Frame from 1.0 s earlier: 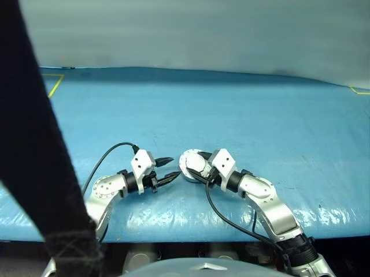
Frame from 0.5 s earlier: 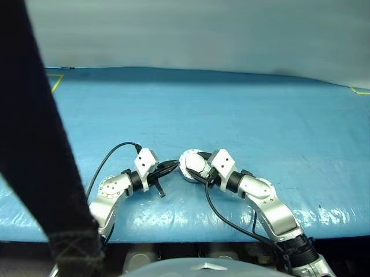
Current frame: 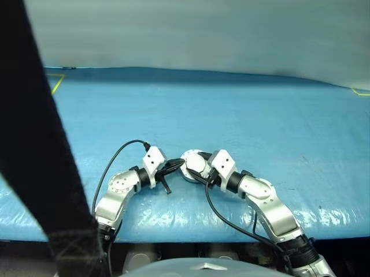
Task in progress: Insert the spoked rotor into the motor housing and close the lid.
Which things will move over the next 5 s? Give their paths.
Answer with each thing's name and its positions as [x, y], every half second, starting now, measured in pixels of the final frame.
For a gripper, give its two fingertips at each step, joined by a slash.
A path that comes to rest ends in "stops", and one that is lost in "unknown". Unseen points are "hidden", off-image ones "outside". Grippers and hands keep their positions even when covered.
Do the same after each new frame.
round silver lid: [195, 164] [196, 165] [195, 166] [195, 165] [195, 165] [195, 165] [195, 165] [190, 164] [190, 158] [187, 149] [184, 141]
silver motor housing: [195, 167] [196, 168] [195, 168] [195, 168] [195, 168] [195, 168] [195, 168] [190, 167] [190, 160] [187, 152] [184, 144]
left gripper: [185, 162]/[184, 159] [187, 161]/[186, 159] [186, 160]/[184, 158] [186, 160]/[184, 158] [185, 161]/[184, 159] [184, 161]/[183, 159] [184, 162]/[183, 159] [165, 150]/[164, 148] [159, 146]/[158, 145] [158, 143]/[157, 144] [156, 141]/[156, 143]
right gripper: [187, 168]/[198, 152] [186, 169]/[199, 153] [185, 164]/[202, 146] [207, 160]/[223, 155] [201, 168]/[205, 175] [194, 168]/[198, 177] [195, 169]/[198, 177] [190, 167]/[194, 176] [191, 158]/[194, 167] [191, 147]/[192, 158] [190, 137]/[191, 148]

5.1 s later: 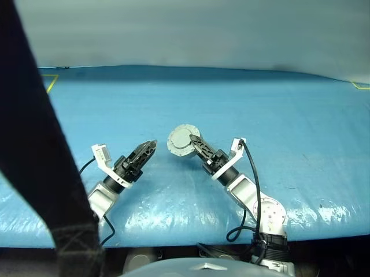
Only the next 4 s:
round silver lid: [184, 140] [177, 135] [174, 137] [176, 137] [175, 137] [162, 130] [144, 127] [136, 134] [134, 134]
silver motor housing: [184, 142] [177, 138] [174, 140] [176, 139] [175, 139] [162, 132] [144, 130] [136, 137] [134, 138]
left gripper: [156, 140]/[156, 143] [163, 145]/[161, 151] [170, 138]/[168, 148] [175, 135]/[172, 146] [175, 133]/[173, 145] [160, 126]/[159, 137] [144, 123]/[143, 134] [134, 130]/[133, 140] [127, 124]/[117, 128]
right gripper: [190, 135]/[191, 146] [185, 129]/[187, 143] [182, 130]/[184, 144] [184, 130]/[186, 144] [182, 132]/[184, 145] [179, 133]/[182, 143] [183, 132]/[187, 141] [185, 135]/[188, 143] [182, 138]/[192, 140]

